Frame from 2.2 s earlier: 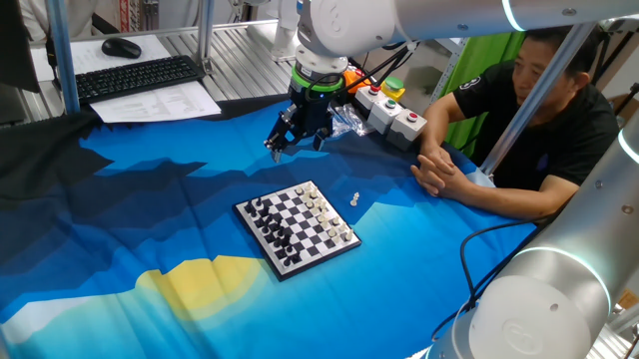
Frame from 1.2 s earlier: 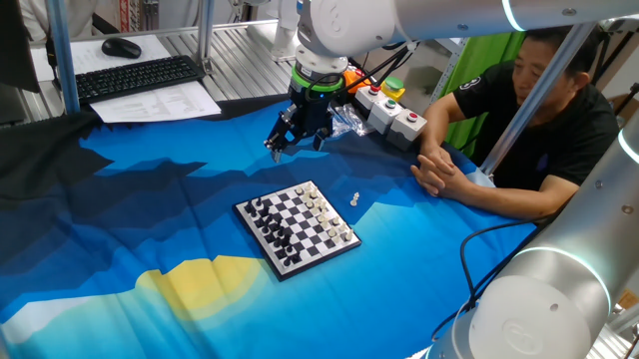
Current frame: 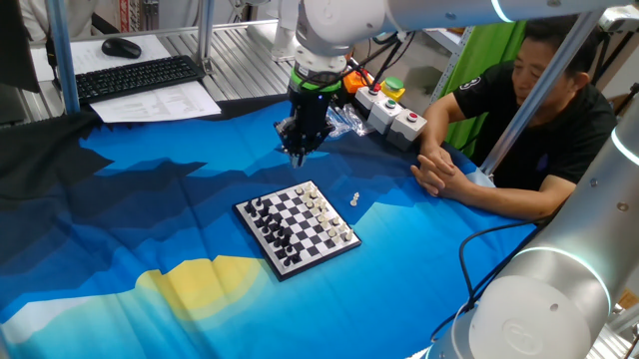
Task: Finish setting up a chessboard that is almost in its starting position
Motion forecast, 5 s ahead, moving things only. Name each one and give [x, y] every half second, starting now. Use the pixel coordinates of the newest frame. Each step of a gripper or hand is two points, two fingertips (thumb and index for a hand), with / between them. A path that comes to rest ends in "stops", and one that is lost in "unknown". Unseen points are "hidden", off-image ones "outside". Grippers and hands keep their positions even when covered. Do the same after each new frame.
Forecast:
gripper: [292, 165]/[299, 164] [295, 164]/[295, 164] [304, 163]/[306, 162] [315, 163]/[322, 160] [313, 161]/[323, 157] [314, 160]/[321, 158] [314, 160]/[321, 158] [315, 160]/[329, 155] stops

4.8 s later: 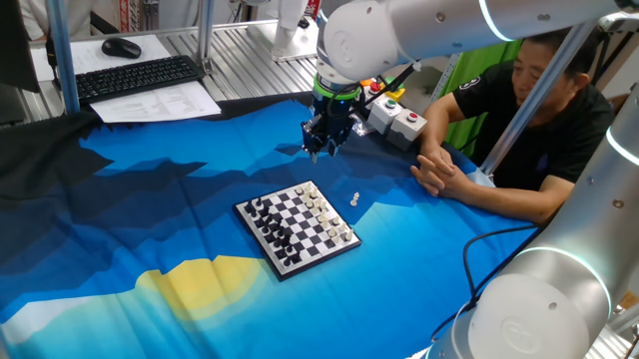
gripper: [314, 159]/[328, 154] [315, 159]/[328, 155] [322, 160]/[333, 157] [325, 158]/[326, 158] [328, 158]/[336, 155] [336, 156]/[348, 152] stops

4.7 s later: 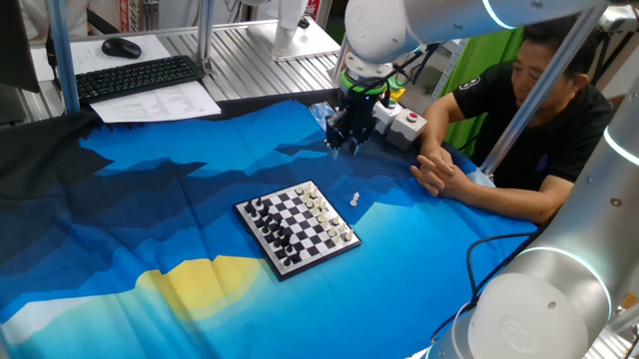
gripper: [335, 156]/[349, 153] [332, 154]/[354, 151] [346, 157]/[368, 153] [359, 170]/[380, 166] [358, 174]/[374, 171] [358, 174]/[374, 171] [358, 174]/[374, 171] [358, 174]/[374, 171] [358, 174]/[374, 172] [352, 187]/[366, 185] [346, 185]/[366, 182]

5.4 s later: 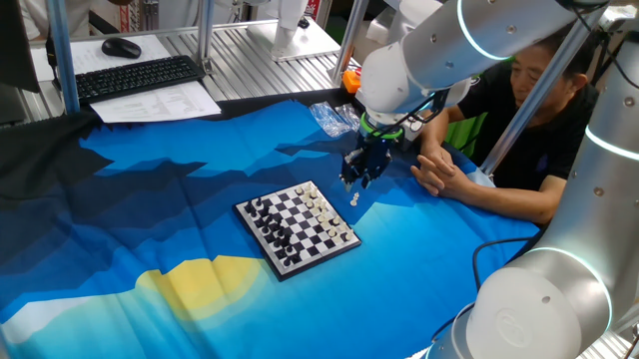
chessboard with pieces: [297, 228] [297, 228] [297, 228] [297, 228] [297, 228] [297, 228] [297, 228] [292, 230] [279, 234] [272, 236] [264, 238]
hand on the left: [451, 165]/[451, 175] [451, 165]/[451, 175] [451, 165]/[451, 175] [451, 165]/[451, 175] [451, 165]/[451, 175] [447, 166]/[442, 175] [441, 174]/[432, 180] [443, 183]/[437, 188] stops
hand on the right: [435, 155]/[418, 157] [435, 155]/[418, 157] [435, 155]/[418, 157] [435, 155]/[418, 157] [435, 155]/[418, 157] [433, 161]/[416, 165] [405, 180]/[388, 188] [361, 196]/[346, 207] [343, 199]/[327, 212] [356, 198]/[340, 210] [383, 194]/[368, 205]
gripper: [348, 189]/[362, 187] [349, 194]/[363, 191] [349, 195]/[362, 193] [351, 195]/[360, 194] [352, 195]/[355, 194] [356, 186]/[359, 186] [351, 190]/[353, 190] [344, 187]/[347, 186] stops

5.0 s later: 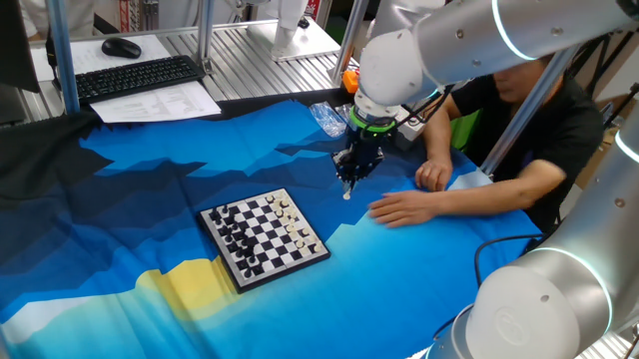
white chess piece: [347, 192] [346, 193] [335, 199] [320, 209] [308, 214] [302, 215] [300, 218] stops
hand on the right: [383, 194]/[368, 205] [412, 190]/[397, 198] stops
gripper: [346, 188]/[348, 188] [345, 188]/[348, 188] [328, 197]/[330, 196] [311, 208]/[314, 207] [304, 209]/[307, 208] [299, 211]/[302, 211] stops

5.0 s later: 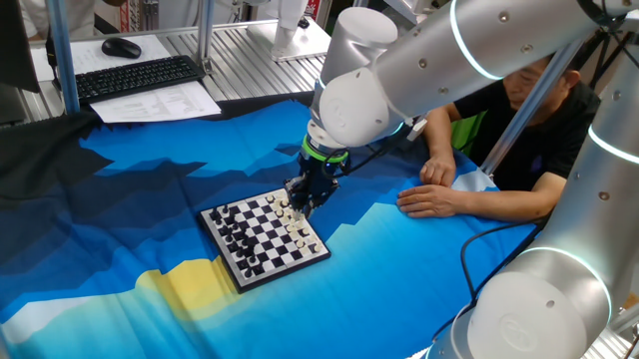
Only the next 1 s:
gripper: [297, 215]/[304, 214] [300, 201]/[308, 200] [317, 184]/[317, 184]

